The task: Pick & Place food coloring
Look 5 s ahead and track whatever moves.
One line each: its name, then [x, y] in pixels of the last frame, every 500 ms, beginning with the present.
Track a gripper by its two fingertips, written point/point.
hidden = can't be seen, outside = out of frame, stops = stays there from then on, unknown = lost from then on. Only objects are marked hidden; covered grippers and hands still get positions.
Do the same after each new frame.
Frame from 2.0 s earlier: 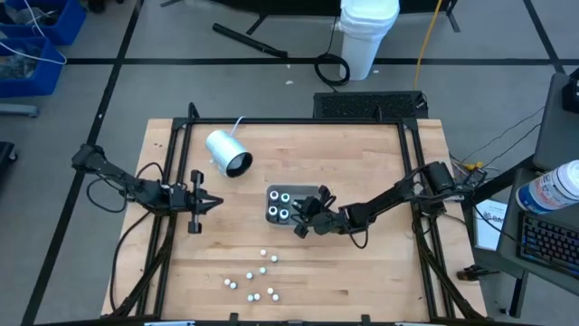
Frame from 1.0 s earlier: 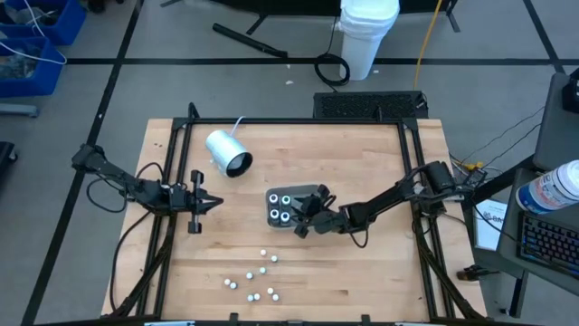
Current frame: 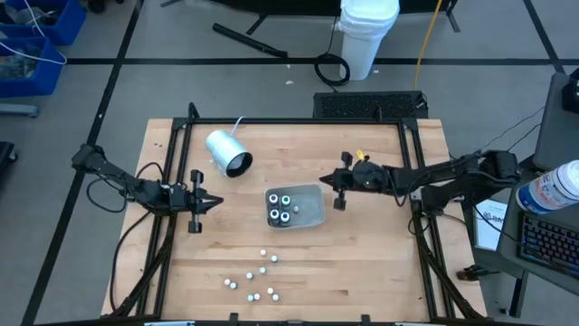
robot's left gripper: [225, 199]/[225, 201] [226, 199]/[226, 201] [237, 214]/[237, 214] [259, 232]/[258, 232] [272, 236]/[272, 236] [275, 228]/[275, 229] [274, 231]/[274, 231] [273, 237]/[273, 237] [244, 250]/[244, 250] [239, 252]/[239, 252] [239, 276]/[239, 279]
robot's right gripper: [319, 178]/[319, 178] [318, 173]/[318, 173] [317, 179]/[317, 179] [316, 183]/[316, 183] [316, 183]/[316, 183] [317, 188]/[317, 188] [318, 188]/[318, 188] [321, 181]/[321, 181] [341, 194]/[341, 194] [348, 196]/[348, 196] [349, 199]/[349, 199]

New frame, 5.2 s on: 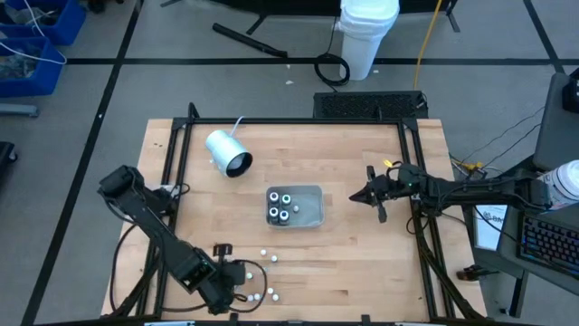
robot's left gripper: [235, 279]/[235, 285] [228, 276]/[227, 289] [224, 274]/[222, 286] [228, 274]/[225, 286] [229, 276]/[227, 288] [231, 274]/[229, 286] [230, 279]/[229, 283] [226, 269]/[225, 273] [276, 231]/[275, 235] [310, 202]/[310, 206] [310, 200]/[310, 203]

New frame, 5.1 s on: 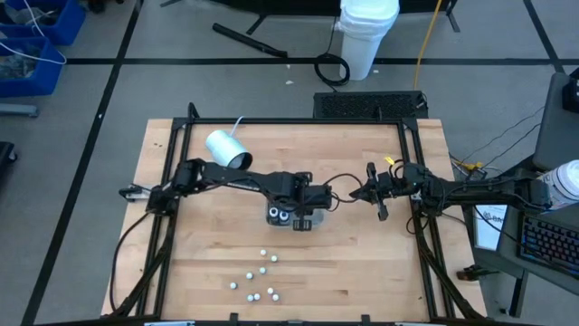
robot's left gripper: [310, 202]/[310, 206] [308, 205]/[308, 209] [308, 206]/[308, 209] [308, 207]/[308, 210] [311, 196]/[310, 208] [268, 207]/[268, 208] [253, 221]/[253, 222] [256, 217]/[256, 218] [255, 214]/[255, 215] stops
robot's right gripper: [349, 195]/[349, 195] [350, 194]/[350, 194] [350, 194]/[350, 194] [350, 194]/[350, 194] [350, 194]/[350, 194] [349, 196]/[349, 196] [349, 195]/[349, 195] [350, 194]/[350, 194] [349, 195]/[349, 195] [348, 204]/[348, 204] [311, 215]/[311, 215]

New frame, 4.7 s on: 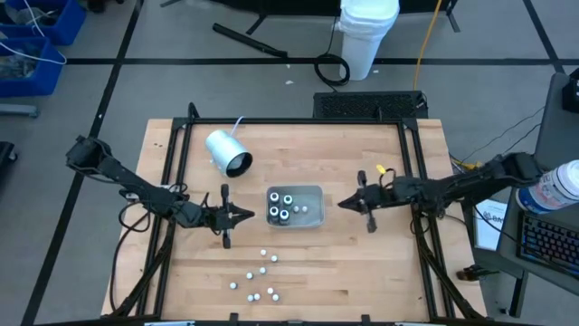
small white-capped food coloring bottle: [274, 259] [274, 259] [274, 259] [274, 259] [274, 259] [274, 259] [274, 259] [274, 258] [274, 258] [290, 246] [295, 218]
robot's right gripper: [338, 204]/[338, 204] [293, 230]/[293, 230] [267, 248]/[267, 248] [273, 272]/[269, 264] [272, 269]/[269, 259] [271, 266]/[268, 257] [273, 263]/[271, 254] [273, 261]/[272, 257] [272, 261]/[271, 258] [283, 227]/[283, 224] [294, 218]/[294, 215]

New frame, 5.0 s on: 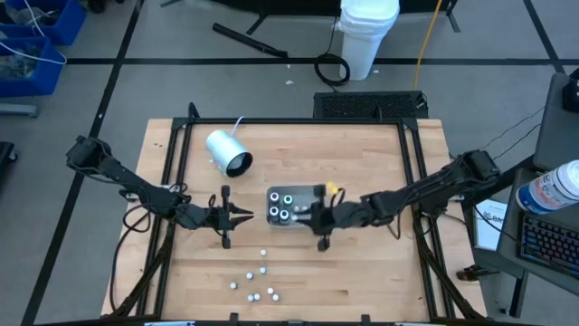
small white-capped food coloring bottle: [295, 218] [304, 197] [301, 199] [301, 201] [300, 205] [297, 211] stops
robot's right gripper: [294, 218]/[294, 215] [304, 199]/[304, 196] [300, 202]/[301, 199] [300, 202]/[301, 199] [297, 203]/[298, 200] [298, 215]/[299, 212] [295, 214]/[296, 212] [298, 211]/[299, 209] [297, 213]/[299, 209] [297, 213]/[298, 208] [304, 206]/[305, 201]

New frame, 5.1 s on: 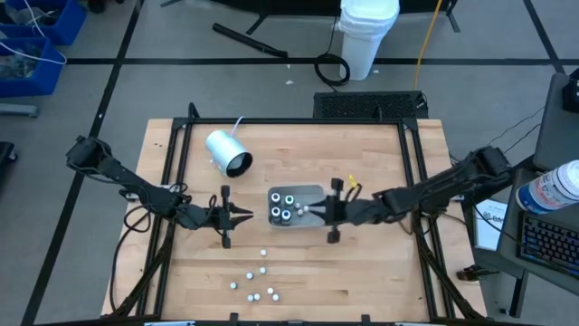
robot's left gripper: [254, 213]/[254, 216] [254, 213]/[254, 216] [254, 212]/[254, 216] [254, 211]/[254, 215] [246, 248]/[246, 249] [231, 280]/[231, 288] [233, 273]/[233, 289] [238, 282]/[237, 298] [232, 278]/[231, 294] stops
robot's right gripper: [308, 208]/[309, 204] [329, 213]/[329, 213] [343, 199]/[343, 198] [344, 202]/[344, 202] [345, 205]/[345, 205] stops

